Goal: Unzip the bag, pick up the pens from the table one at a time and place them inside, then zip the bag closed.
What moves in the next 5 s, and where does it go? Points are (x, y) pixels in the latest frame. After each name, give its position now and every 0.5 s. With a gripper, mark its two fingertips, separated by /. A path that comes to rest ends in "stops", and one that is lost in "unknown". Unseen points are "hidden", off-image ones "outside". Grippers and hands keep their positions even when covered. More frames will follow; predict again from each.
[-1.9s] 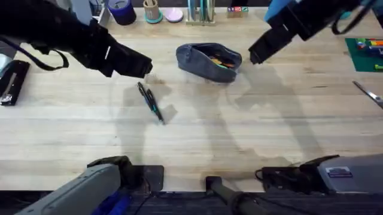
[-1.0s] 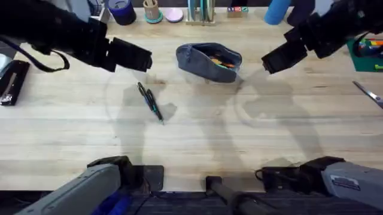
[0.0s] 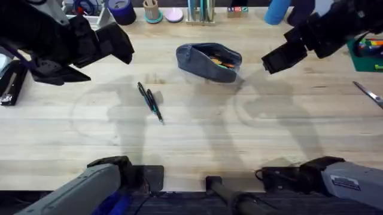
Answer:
black pen with blue band: (145, 97) (145, 97) (145, 97) (145, 97) (145, 97) (145, 97) (146, 98) (147, 99) (142, 102) (135, 94) (127, 92)
robot's left gripper: (89, 77)/(124, 60) (96, 80)/(130, 63) (110, 93)/(137, 76) (119, 94)/(143, 79) (126, 96)/(149, 83) (132, 96)/(150, 85) (143, 88)/(143, 88) (143, 88)/(143, 88) (138, 90)/(138, 90) (131, 79)/(131, 79) (125, 80)/(125, 80)

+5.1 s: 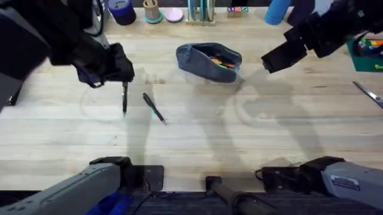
black pen with blue band: (125, 91) (131, 72) (136, 53) (150, 36) (177, 22) (200, 22) (214, 24) (219, 34) (219, 43) (215, 48) (213, 52)
robot's left gripper: (123, 77)/(123, 77) (113, 43)/(113, 43) (129, 32)/(129, 32) (158, 13)/(158, 13) (192, 3)/(192, 3) (213, 13)/(213, 13) (227, 17)/(227, 17) (233, 20)/(233, 20) (229, 38)/(229, 38) (227, 44)/(227, 44) (226, 47)/(226, 47)

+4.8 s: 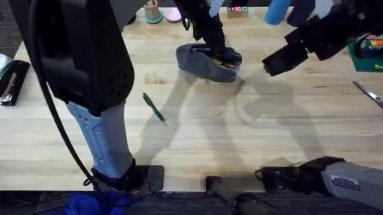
black pen with blue band: (213, 50) (214, 54) (215, 57) stops
robot's left gripper: (226, 47)/(226, 47) (226, 47)/(226, 47) (223, 37)/(228, 58) (223, 35)/(228, 55) (212, 12)/(226, 33) (192, 26)/(210, 40) (174, 22)/(196, 35) (167, 31)/(190, 43) (141, 57)/(172, 63) (129, 88)/(162, 82) (130, 111)/(158, 94)

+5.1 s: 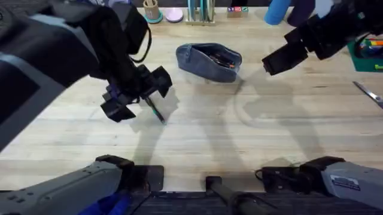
black pen with green band: (154, 109) (154, 109) (154, 109) (154, 109) (154, 109) (154, 108) (154, 108) (154, 107) (153, 101) (153, 90) (150, 58)
robot's left gripper: (134, 114)/(159, 96) (142, 121)/(163, 102) (142, 118)/(164, 100) (142, 119)/(163, 101) (143, 119)/(164, 102) (152, 112)/(157, 108) (155, 109)/(155, 109) (155, 108)/(155, 108) (153, 106)/(153, 106) (151, 91)/(151, 91) (147, 56)/(147, 56)

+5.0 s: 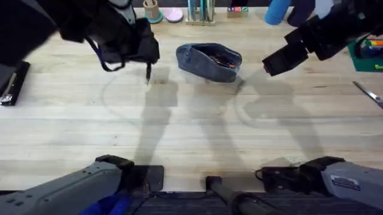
black pen with green band: (150, 59) (150, 41) (163, 30) (191, 36) (208, 36) (219, 34) (216, 44) (214, 54) (214, 55) (216, 58) (217, 59)
robot's left gripper: (147, 58)/(147, 58) (147, 41)/(147, 41) (162, 30)/(162, 30) (192, 35)/(192, 35) (207, 36)/(207, 36) (218, 32)/(218, 32) (220, 40)/(220, 40) (217, 51)/(217, 51) (216, 52)/(216, 52) (214, 41)/(217, 63) (215, 39)/(217, 63)

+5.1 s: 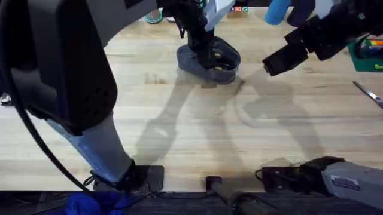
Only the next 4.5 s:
robot's left gripper: (215, 38)/(218, 62) (212, 20)/(218, 46) (194, 25)/(210, 46) (175, 16)/(198, 33) (153, 30)/(177, 44) (138, 38)/(158, 50) (145, 30)/(156, 49) (154, 28)/(162, 46) (161, 26)/(167, 44) (165, 26)/(171, 42)

